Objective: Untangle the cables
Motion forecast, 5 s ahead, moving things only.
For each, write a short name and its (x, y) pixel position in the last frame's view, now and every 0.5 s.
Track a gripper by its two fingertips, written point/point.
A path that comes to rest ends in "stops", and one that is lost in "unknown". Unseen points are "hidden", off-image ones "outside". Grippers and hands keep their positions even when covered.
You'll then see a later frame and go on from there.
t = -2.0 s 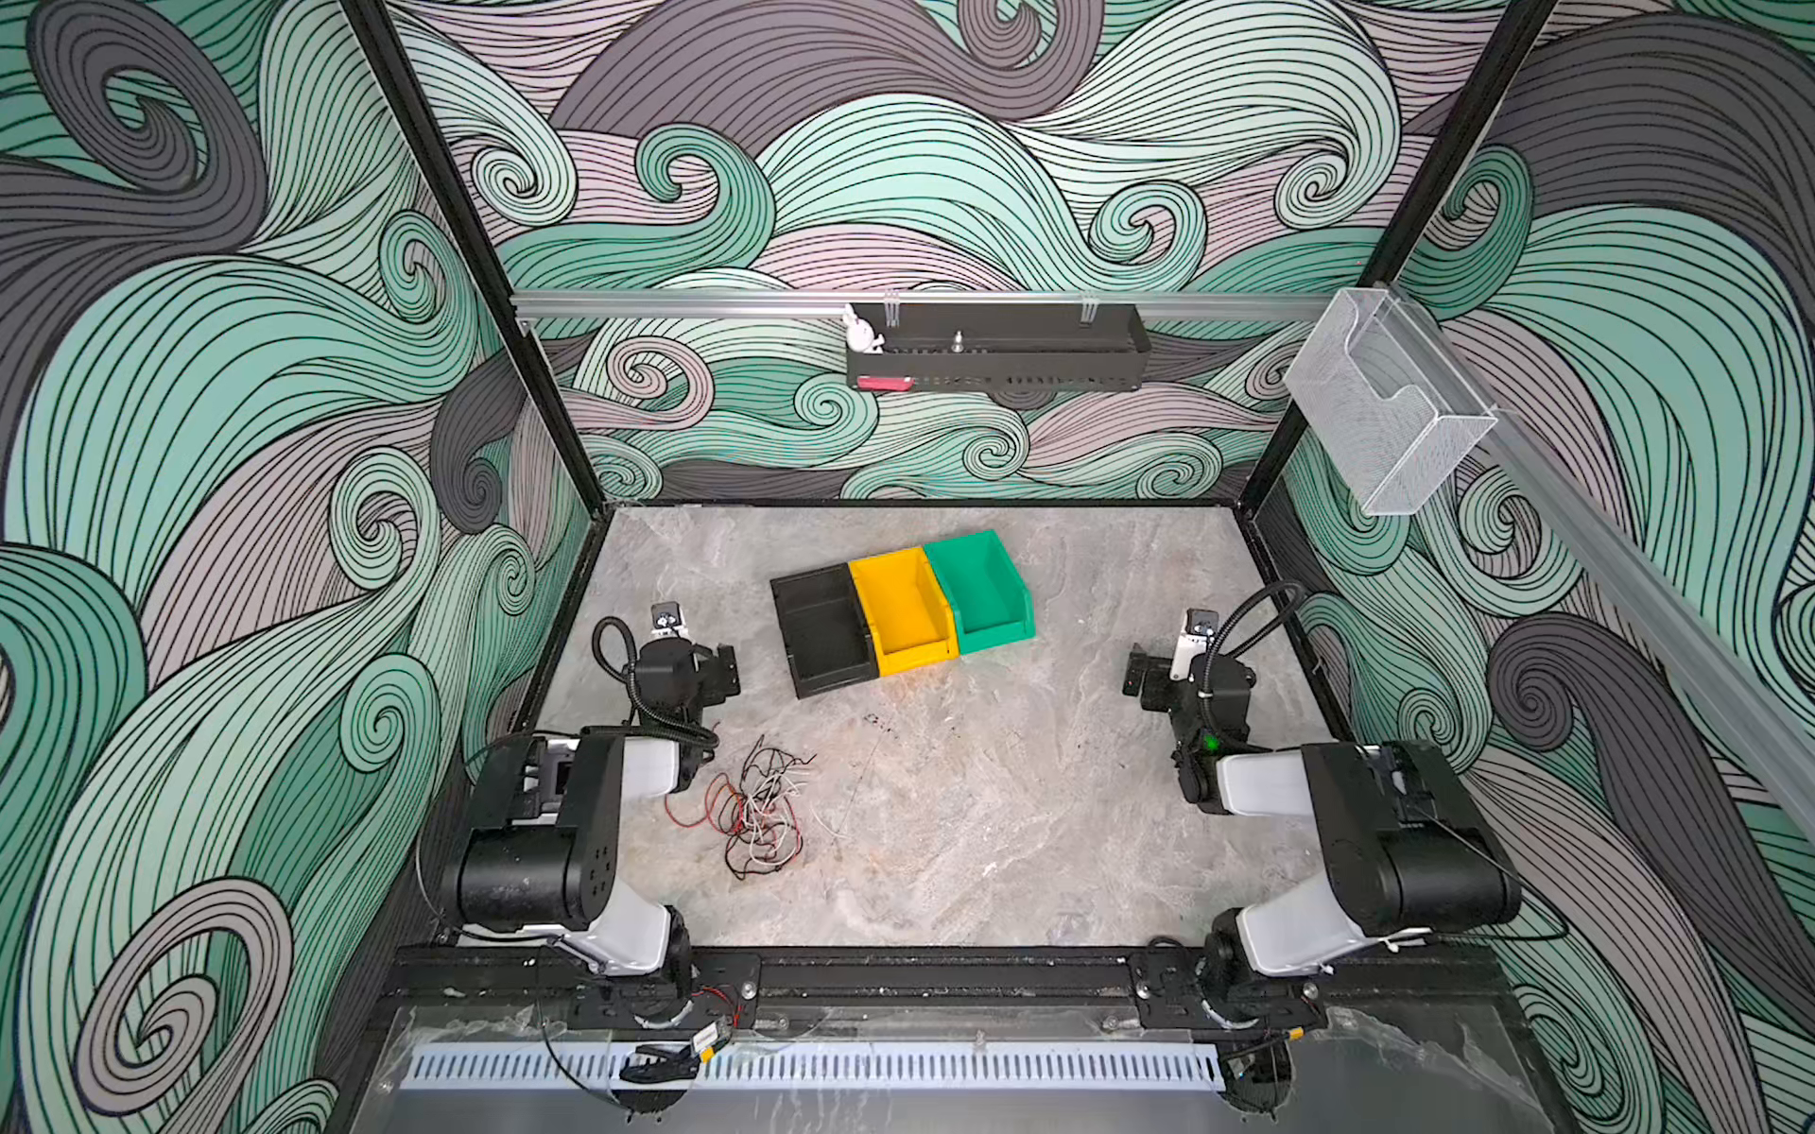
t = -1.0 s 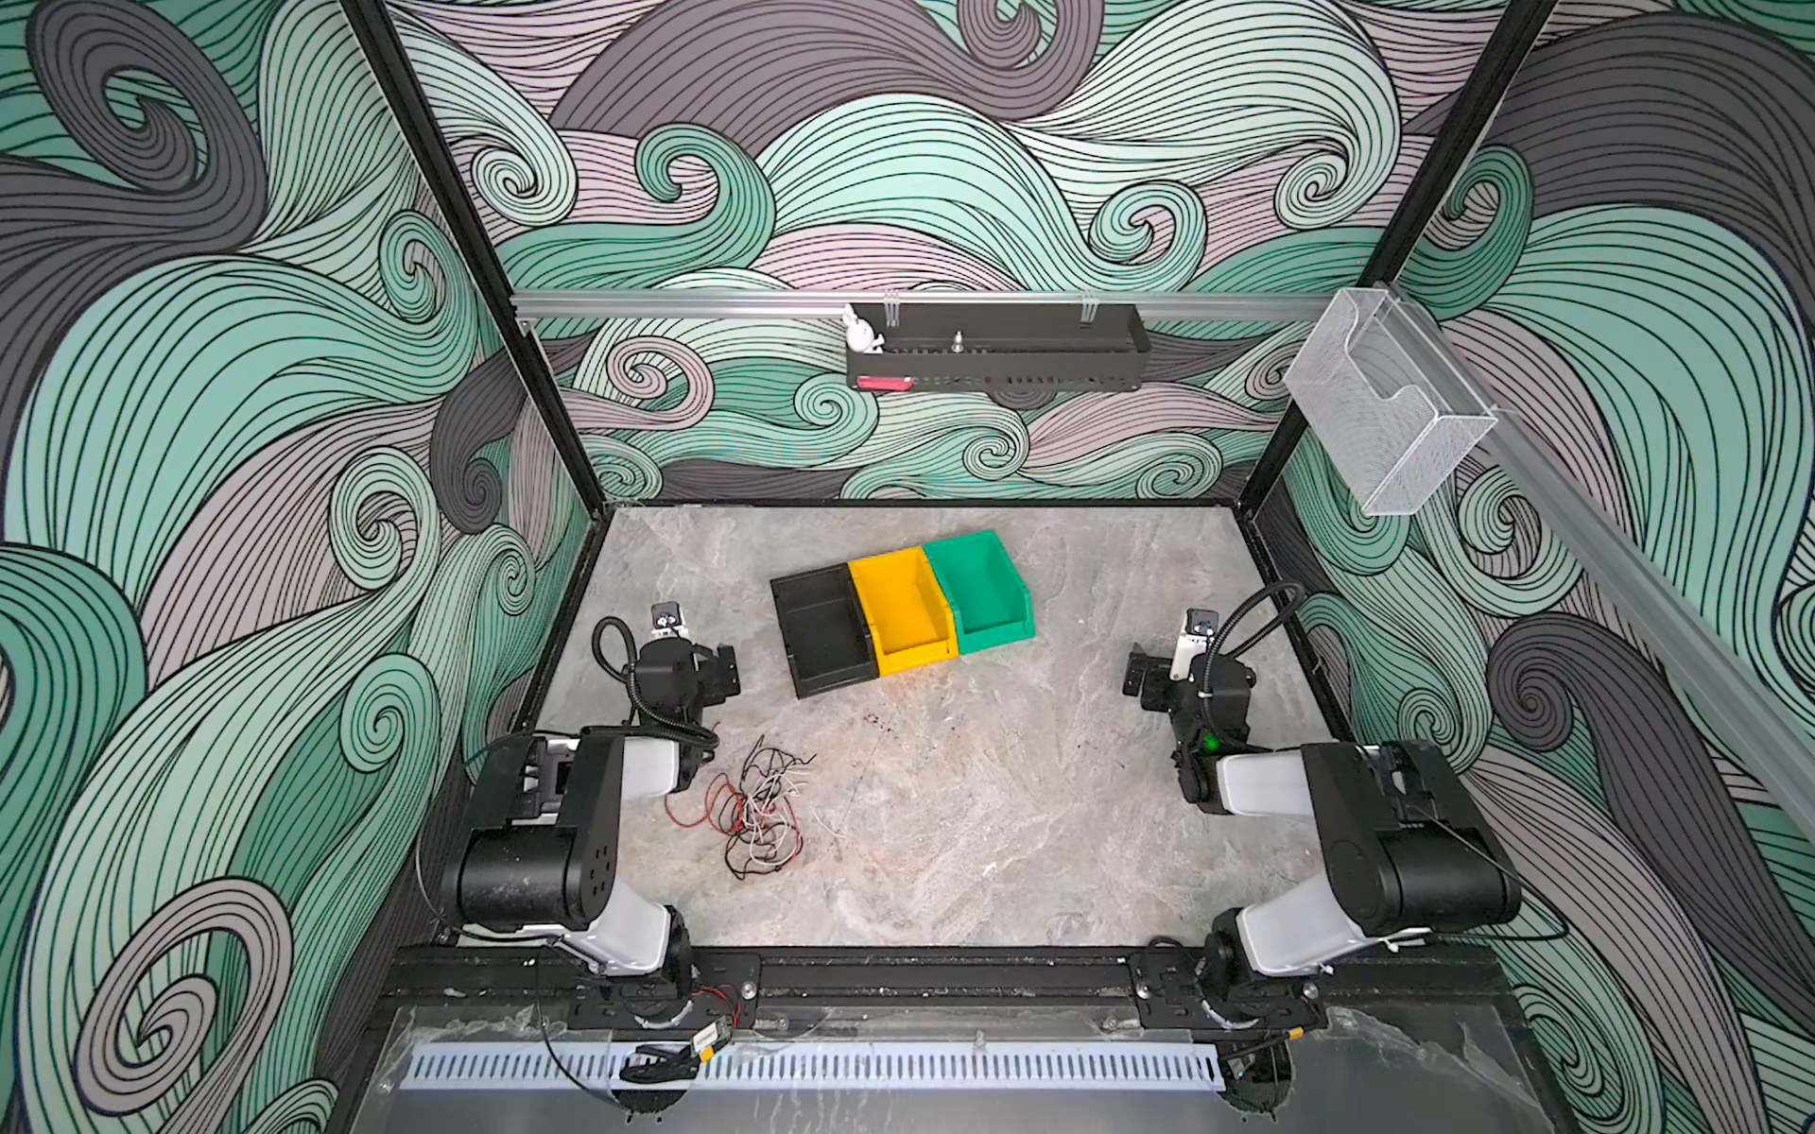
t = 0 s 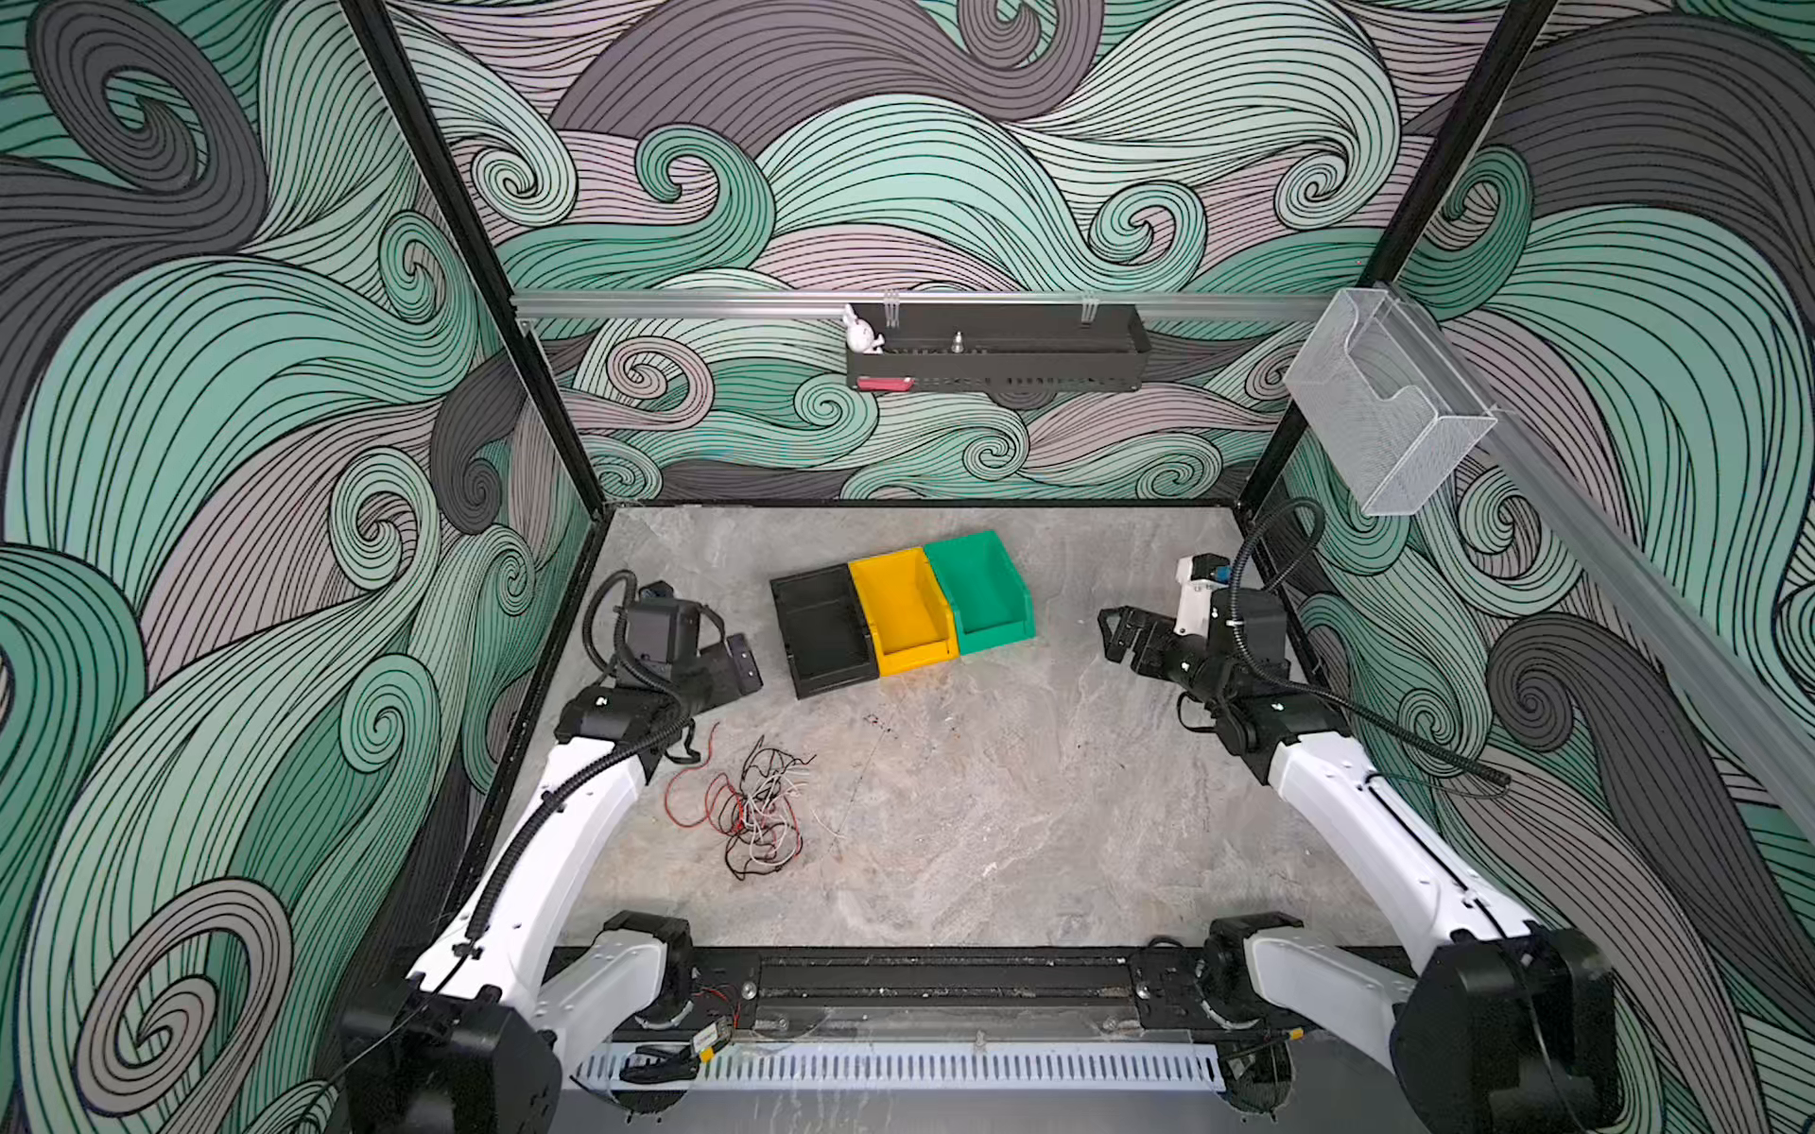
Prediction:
black bin: (822, 629) (822, 629) (822, 629) (822, 629) (822, 629) (822, 629) (822, 629) (822, 629) (824, 630) (834, 637) (842, 661)
yellow bin: (902, 610) (902, 610) (902, 610) (902, 610) (902, 610) (902, 610) (902, 610) (902, 610) (905, 613) (920, 629) (930, 658)
green bin: (978, 590) (978, 590) (978, 590) (978, 590) (978, 590) (978, 590) (978, 590) (978, 590) (982, 594) (1002, 618) (1018, 655)
red cable: (737, 808) (753, 810) (774, 813) (830, 813) (907, 807) stops
black cable: (763, 802) (776, 805) (793, 809) (847, 810) (925, 805) stops
white cable: (760, 811) (775, 813) (795, 815) (850, 816) (925, 814) stops
white cable: (754, 822) (769, 823) (789, 824) (844, 824) (919, 822) stops
robot's left gripper: (680, 686)/(749, 660) (708, 793)/(778, 772) (757, 821)/(798, 810) (836, 819)/(849, 816) (904, 812)/(943, 804) (873, 772)/(919, 763) (774, 726)/(815, 708) (760, 715)/(799, 695) (770, 716)/(807, 695) (769, 727)/(805, 706) (782, 751)/(815, 730)
robot's right gripper: (1103, 615)/(1164, 630) (1085, 647)/(1141, 662) (1082, 660)/(1138, 676) (1086, 663)/(1143, 678) (1086, 664)/(1144, 677) (1075, 668)/(1134, 682) (1039, 640)/(1093, 644) (1005, 587)/(1044, 588) (1016, 595)/(1025, 595) (1039, 631)/(1046, 630) (1057, 673)/(1065, 673)

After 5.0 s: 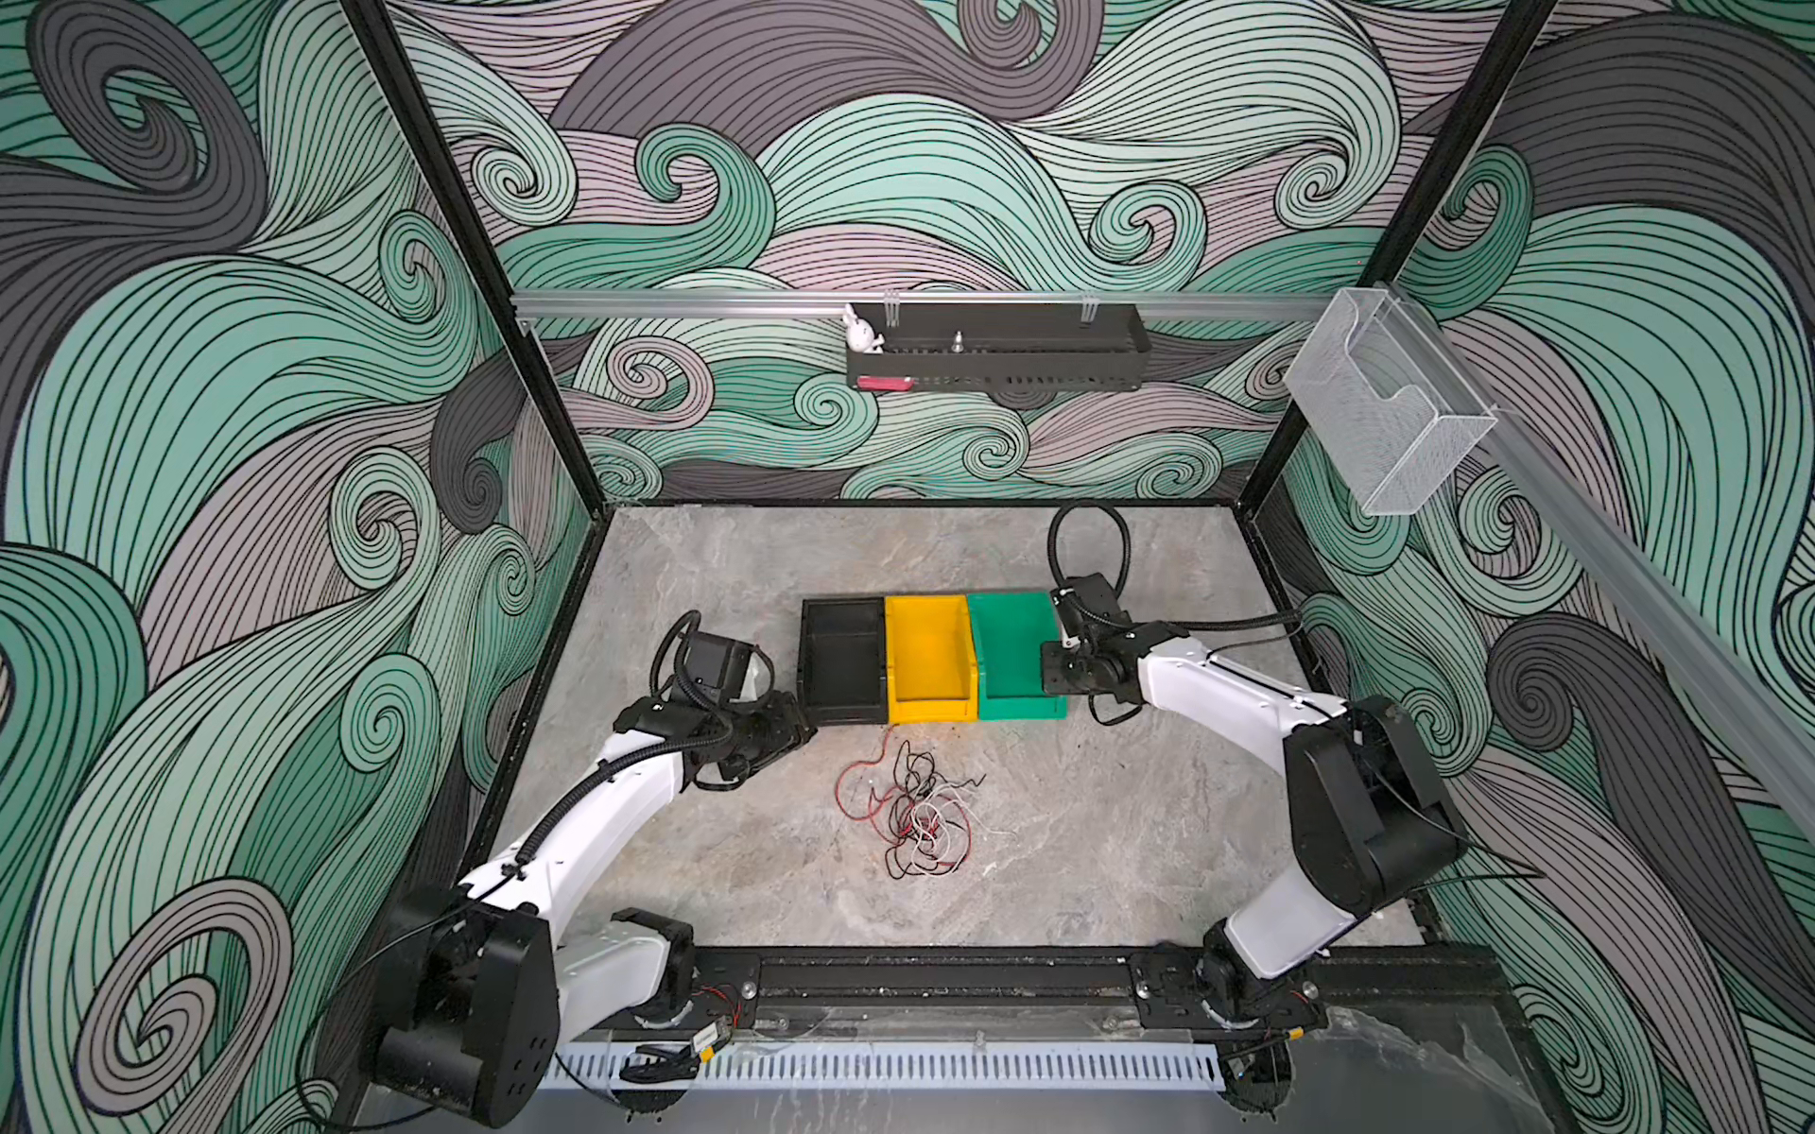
white cable: (925, 814) (925, 814) (925, 814) (925, 814) (925, 814) (926, 811) (945, 787) (1020, 750) (1075, 739) (1056, 715) (1033, 665)
robot's left gripper: (781, 750)/(814, 728) (798, 762)/(831, 741) (834, 811)/(870, 795) (858, 817)/(890, 804) (871, 824)/(903, 811) (890, 817)/(910, 809) (898, 814)/(899, 813) (884, 809)/(884, 809) (866, 805)/(866, 805) stops
robot's right gripper: (1057, 671)/(1065, 671) (1051, 672)/(1083, 675) (1013, 715)/(1051, 713) (950, 780)/(977, 773) (945, 802)/(951, 800) (941, 801)/(943, 800) (974, 760)/(976, 759) (1077, 713)/(1079, 713) (1119, 710)/(1121, 710) (1090, 701)/(1092, 701) (1062, 632)/(1063, 633)

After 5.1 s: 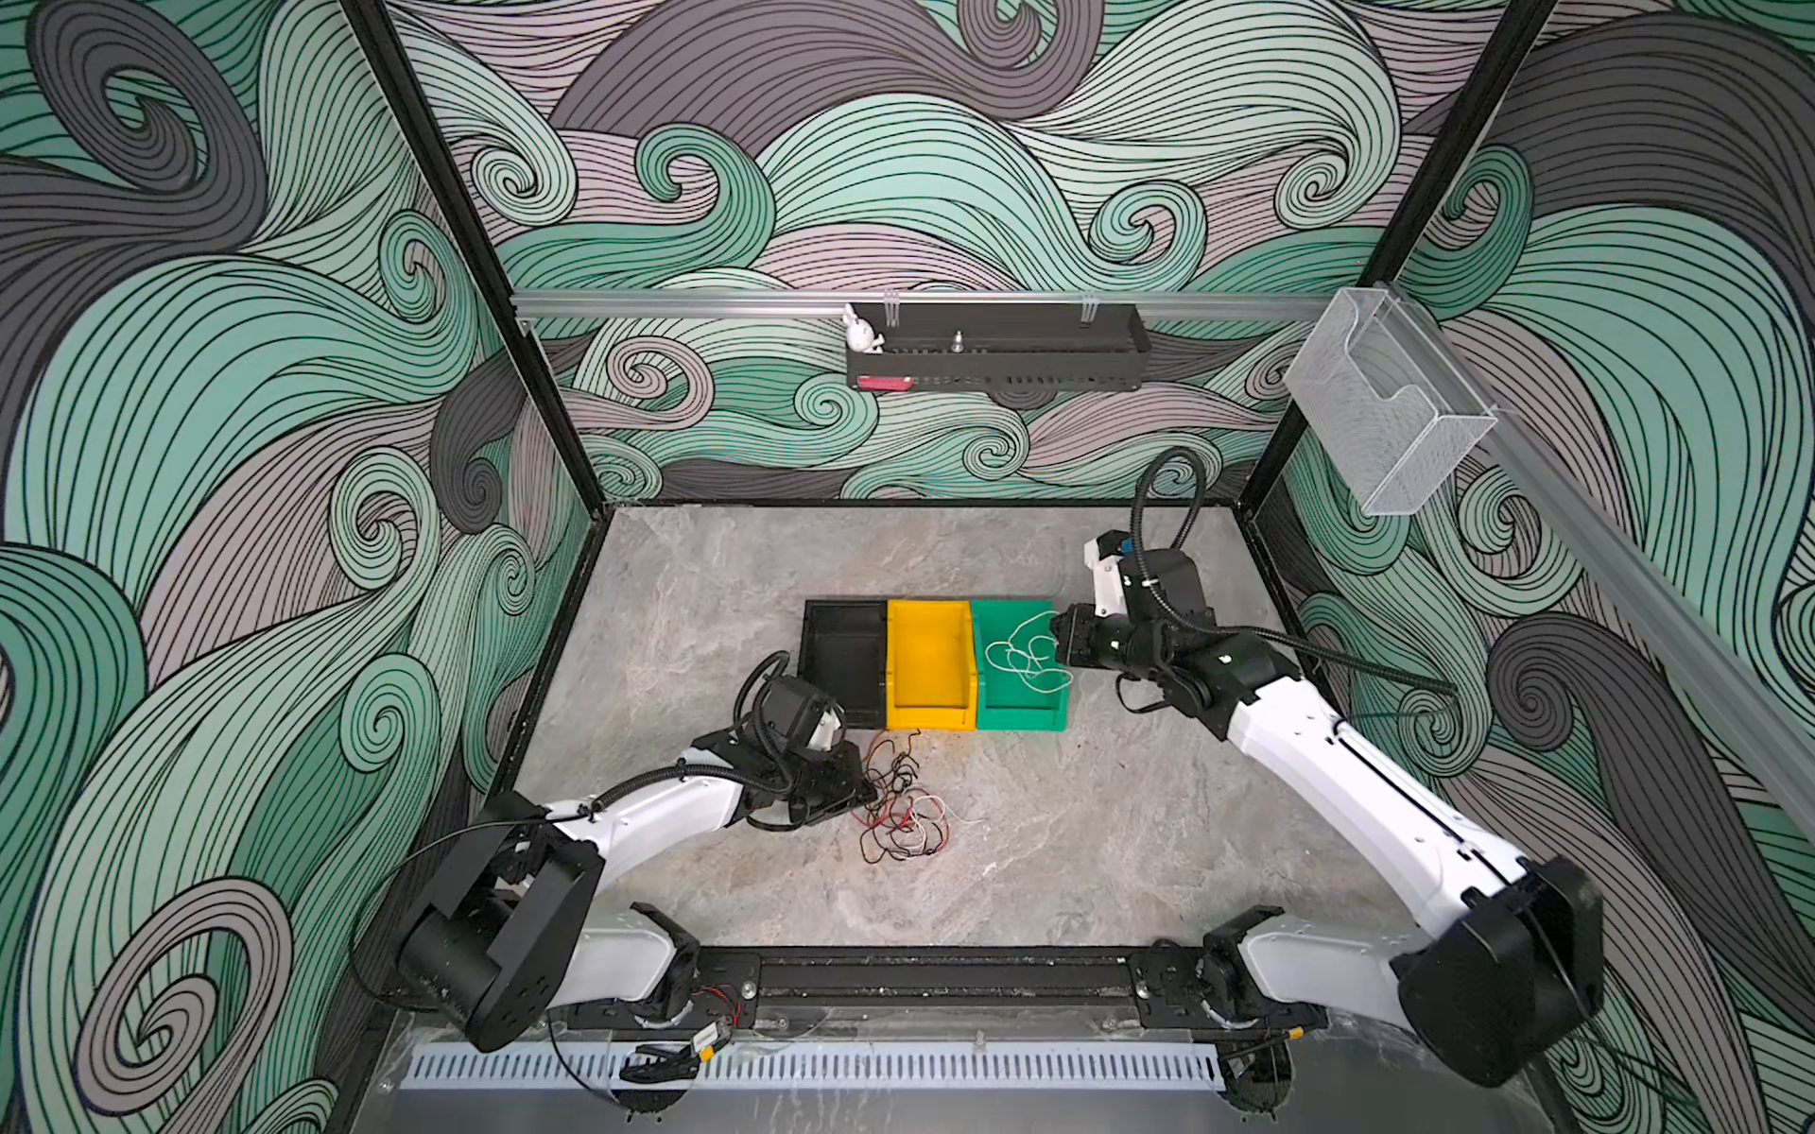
robot's right gripper: (1053, 623)/(1054, 623) (1033, 633)/(1034, 633) (1034, 633)/(1036, 633) (1043, 613)/(1045, 613) (1029, 646)/(1032, 646) (1017, 647)/(1044, 639) (997, 682)/(1025, 678) (944, 783)/(962, 780) (926, 804)/(939, 801) (922, 823)/(934, 819) (939, 821)/(943, 819)

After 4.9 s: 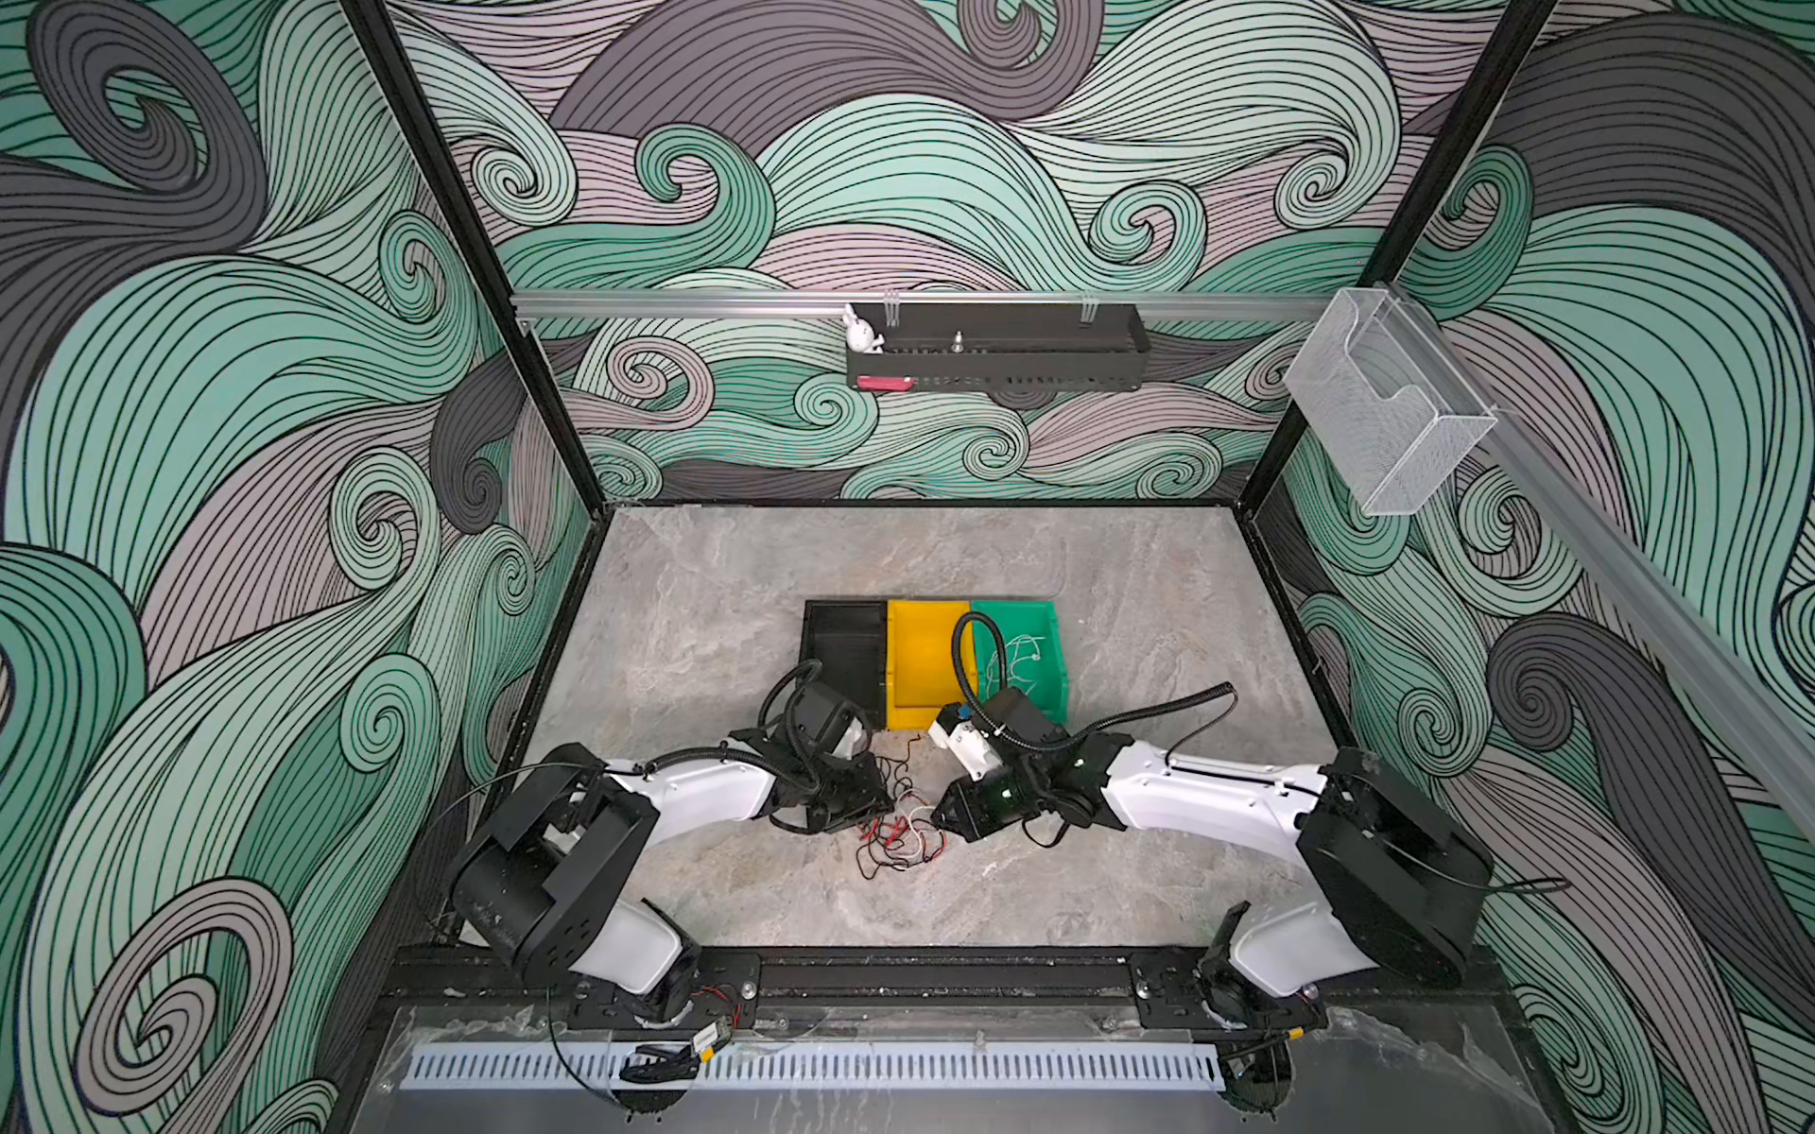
white cable: (907, 816) (913, 816) (923, 810) (948, 794) (997, 765) (1053, 734) (1083, 692) (1069, 648) (1044, 647) (1023, 663) (1015, 675)
robot's right gripper: (934, 822)/(939, 820) (946, 818)/(953, 815) (944, 807)/(945, 806) (987, 772)/(987, 772) (1061, 735)/(1061, 735) (1135, 709)/(1135, 709) (1120, 677)/(1121, 677) (1107, 647)/(1107, 647) (1086, 609)/(1087, 609) (1043, 634)/(1043, 634) (1019, 643)/(1020, 643)

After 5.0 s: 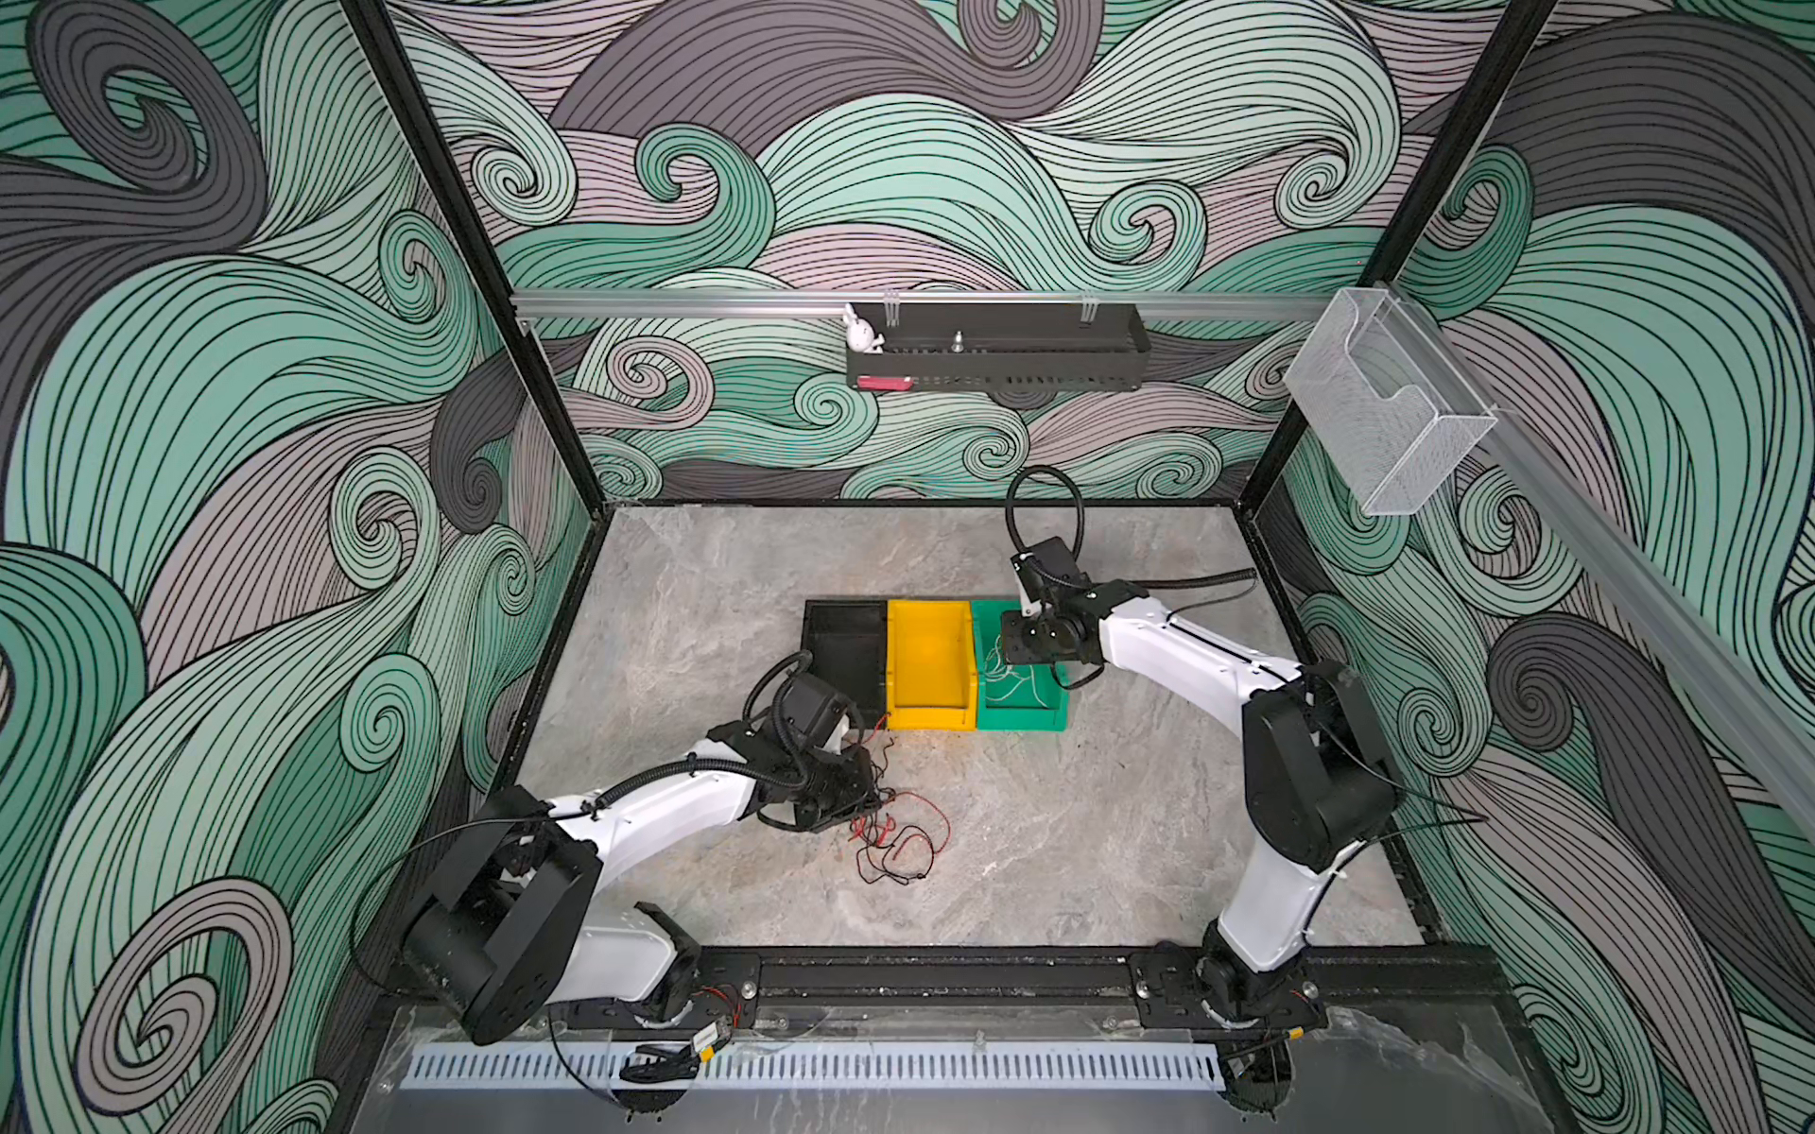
robot's left gripper: (878, 808)/(879, 807) (878, 809)/(878, 808) (879, 801)/(880, 801) (884, 796)/(885, 796) (885, 800)/(891, 797) (874, 799)/(894, 788) (849, 792)/(873, 782) (847, 765)/(878, 755) (840, 780)/(869, 773) (843, 769)/(873, 762) (878, 774)/(909, 763)
robot's right gripper: (1019, 643)/(1020, 643) (1008, 658)/(1020, 657) (1017, 634)/(1041, 633) (971, 730)/(993, 730) (923, 791)/(947, 786) (921, 806)/(930, 803) (922, 804)/(922, 803) (920, 796)/(921, 795) (936, 783)/(937, 782) stops

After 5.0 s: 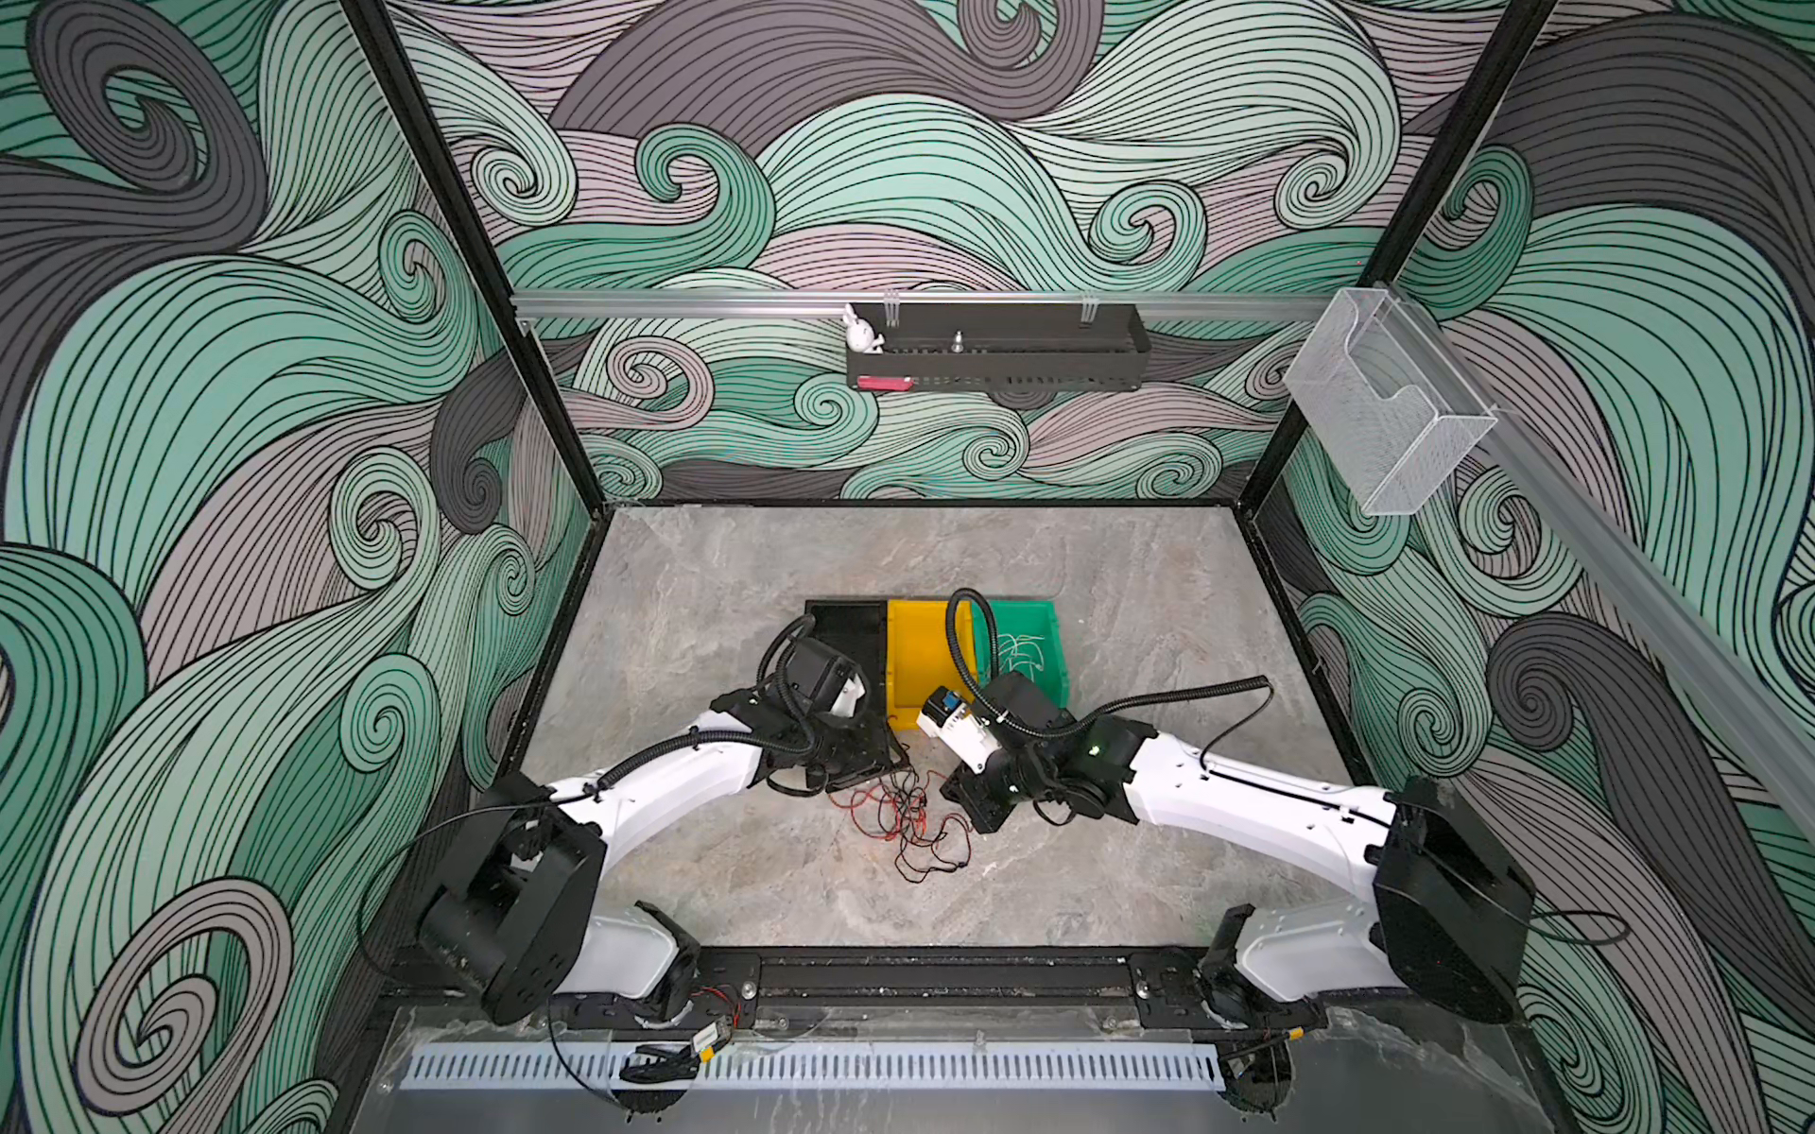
red cable: (893, 808) (893, 809) (893, 811) (925, 785) (955, 765) stops
black cable: (919, 814) (920, 814) (923, 814) (937, 782) (940, 759) (922, 760) (905, 771) (910, 768) (920, 768) stops
robot's left gripper: (878, 774)/(909, 763) (893, 787)/(909, 781) (896, 777)/(897, 776) (868, 761)/(869, 761) (833, 758)/(833, 757) (796, 763)/(797, 762) (792, 766)/(797, 762) (792, 774)/(823, 752) (819, 760)/(848, 741) (885, 778)/(916, 764) (899, 785)/(935, 775)
robot's right gripper: (944, 793)/(945, 793) (941, 793)/(942, 792) (960, 791)/(961, 791) (1020, 751)/(1021, 751) (1081, 727)/(1082, 727) (1122, 734)/(1123, 734) (1100, 729)/(1101, 729) (1074, 686)/(1075, 686) (1051, 676)/(1052, 676) (1048, 672)/(1048, 673) (1054, 705)/(1055, 705)

